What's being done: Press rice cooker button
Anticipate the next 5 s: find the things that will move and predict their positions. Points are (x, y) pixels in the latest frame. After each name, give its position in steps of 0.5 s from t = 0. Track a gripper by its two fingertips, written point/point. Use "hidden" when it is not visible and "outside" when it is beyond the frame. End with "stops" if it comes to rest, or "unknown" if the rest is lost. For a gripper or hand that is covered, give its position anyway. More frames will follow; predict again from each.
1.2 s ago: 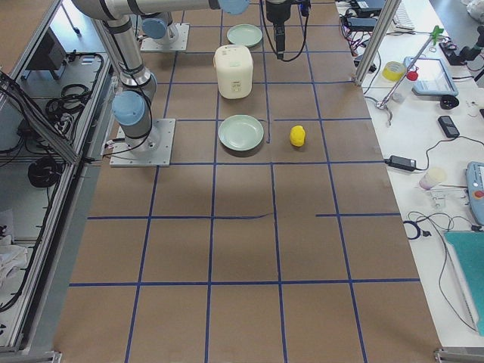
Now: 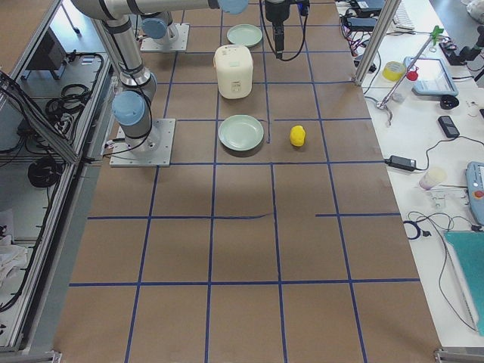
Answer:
cream rice cooker: (234, 71) (234, 71) (234, 71) (234, 71) (234, 71) (234, 71) (234, 71) (234, 71) (234, 71) (233, 69) (232, 58)
black robot gripper: (279, 58)/(279, 57) (278, 58)/(278, 57) (277, 57)/(277, 56) (275, 57)/(275, 55) (271, 56)/(271, 55) (255, 58)/(255, 57) (239, 60)/(239, 58) (236, 62)/(236, 61) (238, 65)/(238, 64) (244, 65)/(244, 64) (264, 57)/(264, 55)

